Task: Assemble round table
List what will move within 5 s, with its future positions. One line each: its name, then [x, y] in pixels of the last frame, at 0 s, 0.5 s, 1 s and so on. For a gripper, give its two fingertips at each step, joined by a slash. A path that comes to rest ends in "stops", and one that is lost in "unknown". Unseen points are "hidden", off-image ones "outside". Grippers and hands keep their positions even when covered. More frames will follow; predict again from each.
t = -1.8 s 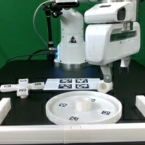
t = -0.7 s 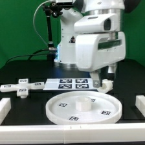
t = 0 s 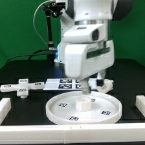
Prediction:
white round tabletop: [84, 109] [84, 109] [84, 109] [84, 108] [86, 109] [95, 110] [103, 112] [104, 112] stops
gripper: [86, 95]/[97, 88] [77, 105]/[89, 97] [76, 108]/[88, 99] [78, 106]/[86, 101] [79, 106]/[86, 101] [87, 108]/[94, 102] [99, 110]/[105, 104] [99, 110]/[105, 104] [99, 105]/[110, 97] [98, 86]/[111, 81] [96, 86]/[111, 80]

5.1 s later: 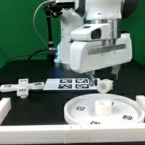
white cylindrical table leg: [105, 86] [105, 86] [105, 86] [105, 86] [105, 86] [105, 86] [105, 86] [105, 86] [105, 86] [105, 86] [104, 77]
gripper: [96, 85]/[112, 80] [92, 83]/[114, 81] [95, 84]/[118, 83] [89, 84]/[109, 85] [87, 84]/[108, 85] [91, 83]/[111, 84] [90, 82]/[110, 84] [93, 85]/[113, 86] [94, 87]/[114, 89] [98, 88]/[111, 89] [98, 81]/[111, 81]

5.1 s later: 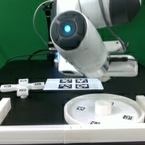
white cylindrical table leg: [104, 75] [104, 75] [103, 70] [100, 72] [95, 70] [95, 73] [96, 76] [105, 82] [105, 85] [106, 84] [105, 85]
gripper: [98, 77]/[111, 77] [97, 75]/[111, 75] [95, 69]/[110, 66] [91, 73]/[107, 71] [85, 65]/[102, 62] [84, 68]/[100, 66] [86, 68]/[103, 66] [98, 74]/[114, 71] [97, 75]/[114, 74] [99, 74]/[115, 73] [97, 74]/[113, 73]

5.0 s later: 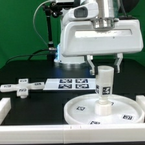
white cylindrical table leg: [105, 85] [105, 87] [104, 89] stops
gripper: [97, 74]/[113, 73] [98, 77]/[113, 76] [97, 80]/[113, 78] [95, 81]/[115, 79] [93, 79]/[117, 77] [92, 74]/[117, 72] [94, 76]/[118, 72] [92, 79]/[117, 74] [93, 83]/[117, 79] [98, 82]/[113, 79] [97, 81]/[113, 79]

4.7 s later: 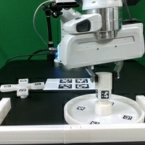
gripper: [98, 82]/[113, 79] [96, 81]/[113, 80] [100, 80]/[114, 81] [102, 79]/[112, 82] [100, 79]/[112, 82] [93, 80]/[115, 81] [94, 79]/[121, 78] [94, 81]/[120, 76] [101, 83]/[115, 76] [104, 84]/[111, 76] [109, 86]/[106, 78]

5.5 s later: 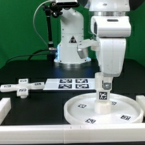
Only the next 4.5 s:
gripper: [107, 88]/[104, 79] [104, 86]/[102, 80] [101, 86]/[105, 81] [99, 85]/[108, 81] [96, 85]/[112, 82] [97, 84]/[113, 84] [98, 83]/[113, 85] [101, 83]/[110, 86] [106, 82]/[109, 87] [105, 82]/[110, 88]

